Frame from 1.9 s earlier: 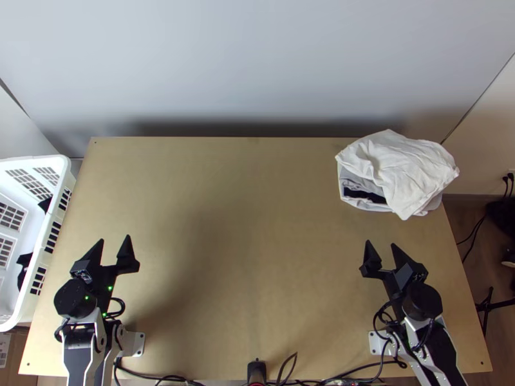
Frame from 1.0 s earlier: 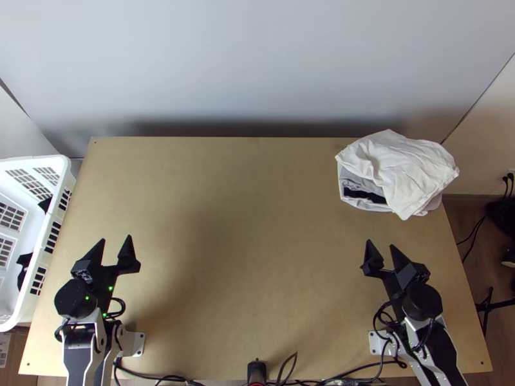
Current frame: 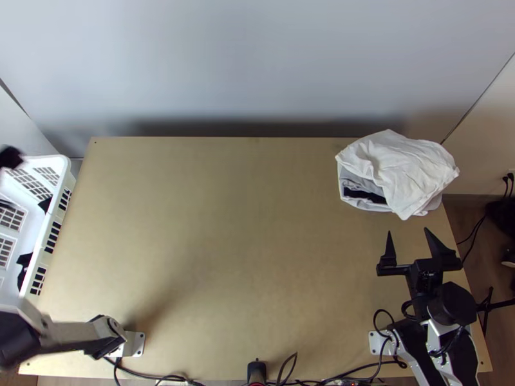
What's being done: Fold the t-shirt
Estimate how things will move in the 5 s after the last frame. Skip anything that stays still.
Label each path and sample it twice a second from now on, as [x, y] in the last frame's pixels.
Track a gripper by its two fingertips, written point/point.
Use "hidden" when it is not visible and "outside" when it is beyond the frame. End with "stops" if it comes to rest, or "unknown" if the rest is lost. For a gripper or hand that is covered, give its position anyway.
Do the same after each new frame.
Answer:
black t-shirt: [39, 240] [39, 240] [39, 240] [39, 240] [39, 240] [28, 230] [17, 220] [8, 240] [33, 213] [133, 197] [223, 195]
robot's left gripper: outside/[17, 159] outside outside/[6, 240] [19, 277]/[31, 257] [37, 278]/[49, 261] outside outside outside outside [207, 170]/[208, 170] [304, 204]/[325, 210]
robot's right gripper: [385, 232]/[424, 227] [370, 240]/[405, 234] [362, 243]/[396, 235] [361, 244]/[394, 236] [361, 246]/[393, 238] [362, 245]/[393, 237] [365, 244]/[397, 237] [367, 242]/[399, 236] [369, 240]/[401, 236] [368, 238]/[400, 233] [366, 235]/[398, 231]

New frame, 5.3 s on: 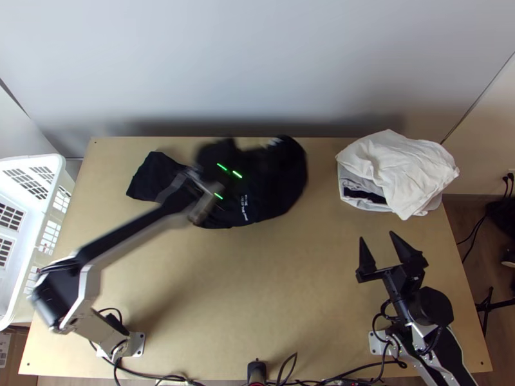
black t-shirt: [229, 187] [221, 191] [219, 191] [219, 191] [219, 191] [219, 191] [218, 191] [218, 190] [216, 188] [212, 186] [207, 171]
robot's left gripper: [264, 149]/[287, 147] [207, 134]/[229, 126] [154, 147]/[178, 142] [128, 158]/[151, 151] [116, 157]/[139, 150] [130, 159]/[152, 153] [147, 168]/[167, 161] [154, 158]/[154, 158] [151, 142]/[151, 142] [144, 138]/[144, 138] [126, 128]/[126, 128]
robot's right gripper: [357, 238]/[389, 231] [347, 236]/[378, 226] [323, 171]/[350, 177] [274, 152]/[299, 160] [245, 156]/[270, 158] [243, 156]/[267, 160] [246, 156]/[270, 160] [262, 146]/[266, 147] [257, 143]/[280, 148] [259, 155]/[277, 160] [269, 146]/[269, 146]

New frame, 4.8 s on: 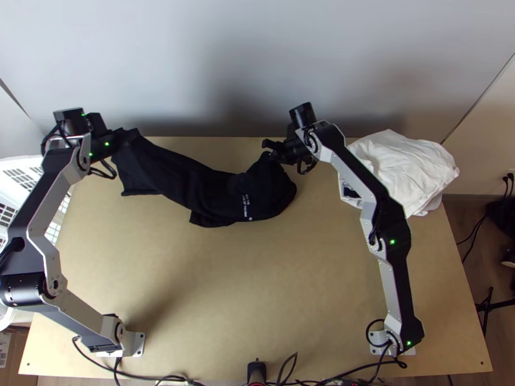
black t-shirt: [208, 184] [210, 153] [229, 151] [251, 234] [249, 231] [249, 231] [248, 237] [242, 249] [237, 259] stops
robot's left gripper: [135, 135]/[135, 135] [98, 91]/[98, 91] [58, 97]/[58, 97] [125, 194]/[125, 194] [135, 203]/[135, 203] [146, 219]/[146, 219] [149, 246]/[149, 246] [139, 268]/[139, 268] [128, 260]/[143, 269] [128, 230]/[148, 237] [125, 225]/[146, 228]
robot's right gripper: [266, 158]/[268, 158] [278, 112]/[278, 112] [356, 90]/[356, 90] [331, 189]/[331, 190] [327, 189]/[327, 189] [325, 202]/[325, 202] [322, 234]/[323, 234] [333, 273]/[333, 273] [314, 307]/[343, 309] [306, 256]/[334, 260] [309, 219]/[336, 224]

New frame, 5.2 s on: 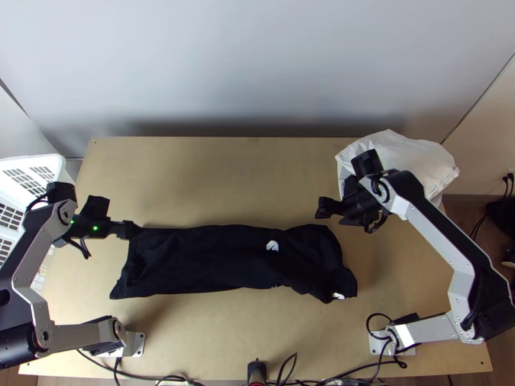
black t-shirt: [237, 261] [237, 261] [237, 261] [238, 260] [239, 260] [239, 260] [239, 259] [234, 205] [239, 183] [253, 196] [264, 158]
robot's left gripper: [124, 230]/[144, 232] [123, 238]/[143, 242] [122, 237]/[142, 242] [122, 238]/[142, 243] [121, 238]/[141, 242] [124, 233]/[144, 235] [138, 224]/[138, 224] [119, 153]/[119, 153] [72, 136]/[72, 136] [64, 127]/[64, 127] [68, 86]/[68, 86]
robot's right gripper: [311, 217]/[338, 223] [316, 216]/[341, 224] [313, 225]/[336, 234] [322, 227]/[323, 227] [327, 223]/[327, 223] [330, 225]/[330, 225] [331, 222]/[332, 222] [340, 160]/[340, 160] [392, 126]/[392, 126] [390, 121]/[390, 122] [392, 63]/[392, 64]

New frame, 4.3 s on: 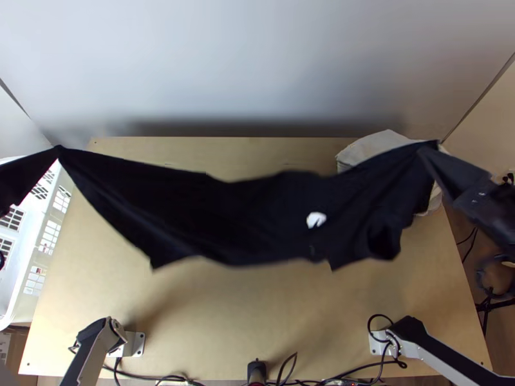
black t-shirt: [249, 211] [260, 173] [270, 135] [275, 257] [237, 265] [245, 257] [245, 254] [246, 250] [247, 245] stops
robot's left gripper: [63, 150]/[63, 150] [73, 94]/[73, 94] [51, 97]/[51, 97] [59, 146]/[59, 146] [118, 168]/[118, 168] [137, 181]/[137, 181] [150, 173]/[150, 173] [145, 165]/[145, 165] [129, 165]/[142, 152] [126, 187]/[146, 178] [125, 235]/[146, 239]
robot's right gripper: [412, 143]/[412, 143] [386, 74]/[386, 75] [412, 91]/[412, 91] [442, 157]/[442, 157] [342, 174]/[342, 174] [349, 162]/[349, 162] [329, 155]/[329, 156] [335, 151]/[335, 151] [330, 139]/[348, 153] [335, 173]/[360, 189] [332, 251]/[359, 265]

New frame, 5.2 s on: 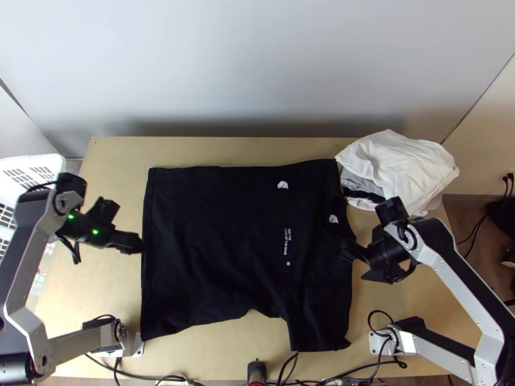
black t-shirt: [247, 245] [247, 245] [247, 245] [247, 245] [247, 245] [247, 245] [247, 245] [248, 244] [235, 194] [236, 160] [236, 217]
robot's left gripper: [128, 248]/[149, 253] [130, 287]/[153, 290] [131, 301]/[154, 307] [143, 304]/[162, 311] [154, 304]/[154, 304] [157, 299]/[157, 299] [158, 298]/[158, 298] [166, 278]/[166, 278] [141, 173]/[141, 173] [31, 79]/[31, 79] [2, 99]/[2, 99]
robot's right gripper: [334, 264]/[361, 278] [334, 280]/[361, 294] [331, 286]/[358, 299] [330, 286]/[357, 299] [330, 283]/[356, 296] [329, 281]/[355, 294] [328, 282]/[352, 293] [339, 275]/[340, 275] [340, 178]/[341, 178] [437, 109]/[437, 109] [493, 130]/[493, 129]

